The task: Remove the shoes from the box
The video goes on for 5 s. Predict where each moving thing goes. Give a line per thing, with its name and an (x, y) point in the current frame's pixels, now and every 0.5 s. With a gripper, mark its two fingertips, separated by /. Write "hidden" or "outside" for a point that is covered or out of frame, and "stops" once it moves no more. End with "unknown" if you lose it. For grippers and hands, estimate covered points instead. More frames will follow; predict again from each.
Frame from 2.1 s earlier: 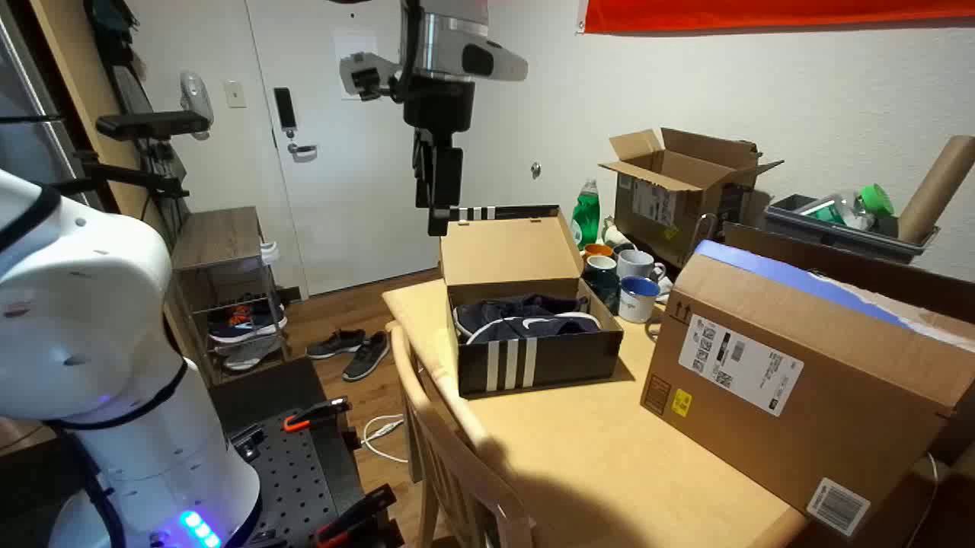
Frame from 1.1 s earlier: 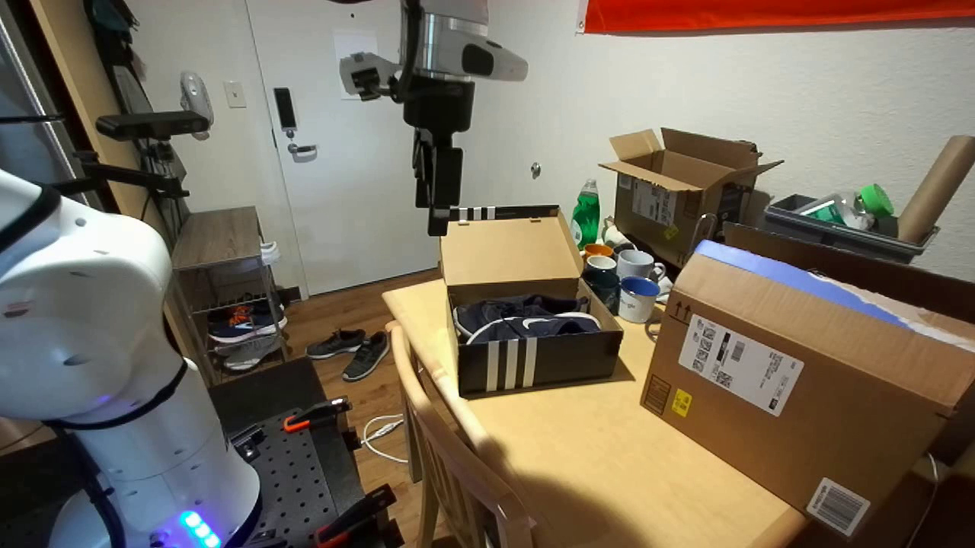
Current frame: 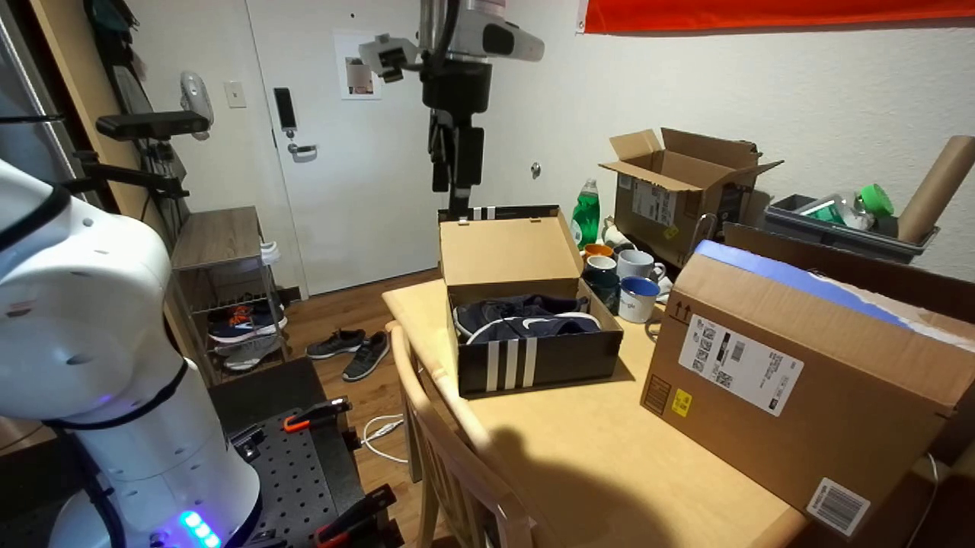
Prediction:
gripper: (460, 215)/(442, 192) (493, 200)/(470, 181) (513, 200)/(488, 182) (519, 203)/(493, 186) (522, 205)/(495, 189) (526, 211)/(498, 196) (524, 219)/(497, 204) (514, 220)/(488, 206) (513, 219)/(486, 205) (513, 219)/(486, 205) (516, 227)/(489, 212)

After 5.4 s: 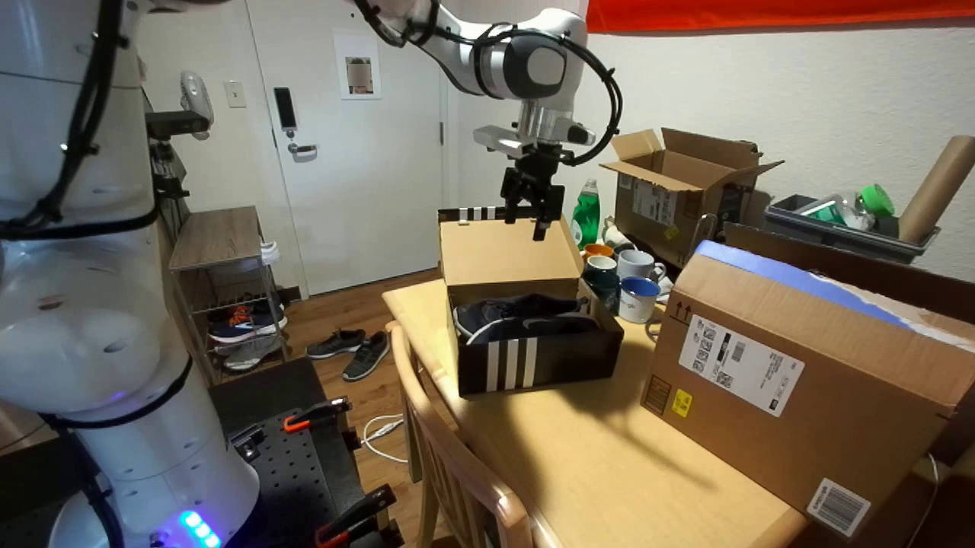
gripper: (538, 240)/(511, 224) (551, 273)/(524, 255) (543, 287)/(517, 269) (532, 297)/(506, 278) (525, 299)/(499, 281) (514, 302)/(488, 284) (508, 303)/(490, 290) (501, 304)/(481, 290) (498, 309)/(478, 295) (492, 305)/(487, 301) (495, 296)/(493, 295)

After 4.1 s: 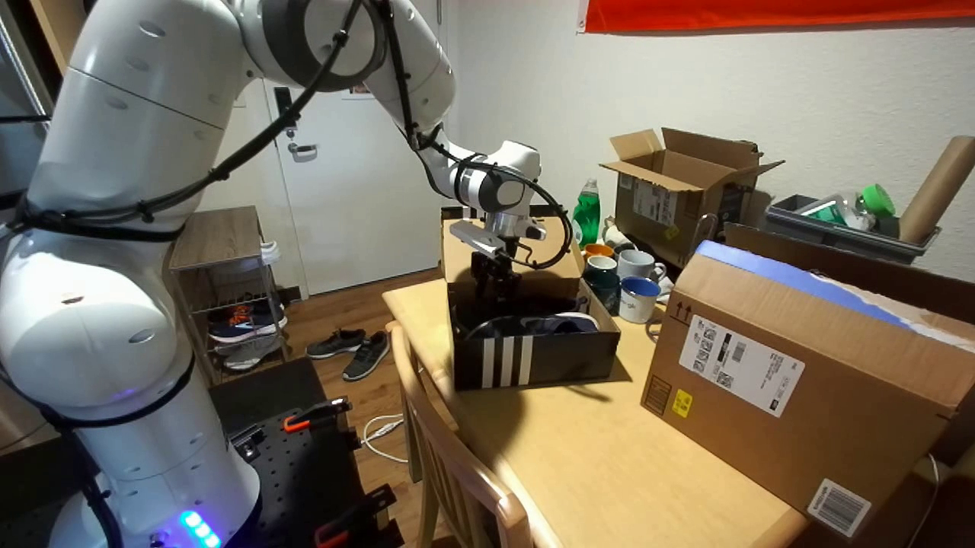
gripper: (496, 309)/(480, 297) (491, 304)/(489, 302) (496, 292)/(494, 291) (493, 277)/(492, 276) (501, 277)/(488, 270) (511, 281)/(488, 266) (516, 293)/(491, 275) (516, 289)/(491, 271) (510, 283)/(487, 262) (504, 271)/(482, 249) (528, 286)/(504, 267)

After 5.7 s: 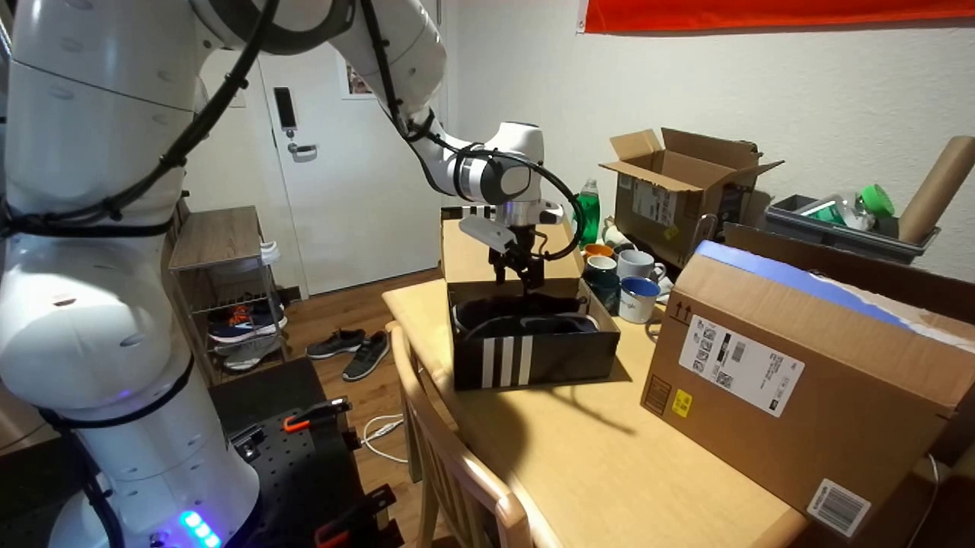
gripper: (528, 301)/(502, 285) (518, 305)/(493, 289) (518, 305)/(493, 289) (498, 295)/(481, 274) (495, 288)/(483, 263) (495, 290)/(483, 265) (500, 290)/(494, 261) (489, 268)/(492, 235) (480, 291)/(489, 258) (474, 296)/(485, 266) (472, 283)/(481, 254)

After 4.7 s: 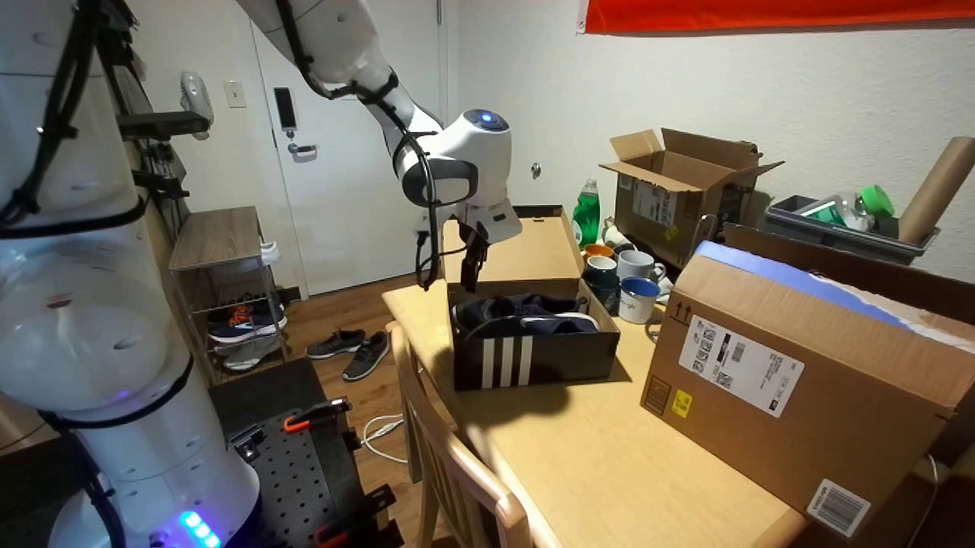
gripper: (472, 290)/(482, 261) (474, 278)/(482, 250) (479, 282)/(487, 254) (482, 285)/(491, 257) (486, 292)/(494, 266) (487, 294)/(496, 270) (486, 288)/(495, 266) (489, 292)/(498, 271) (491, 296)/(499, 275) (490, 299)/(498, 279) (489, 303)/(497, 283)

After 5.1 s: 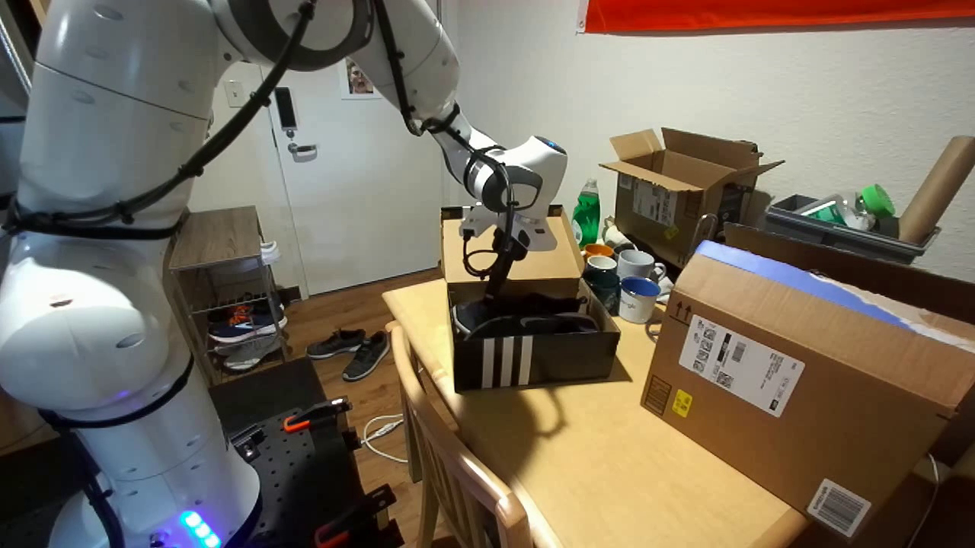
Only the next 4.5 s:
gripper: (488, 305)/(496, 284) (489, 308)/(497, 288) (489, 305)/(496, 285) (490, 304)/(497, 285) (492, 305)/(497, 288) (493, 303)/(497, 293) (498, 301)/(499, 296) (501, 297)/(501, 296) (503, 292)/(503, 291) (497, 277)/(497, 276)

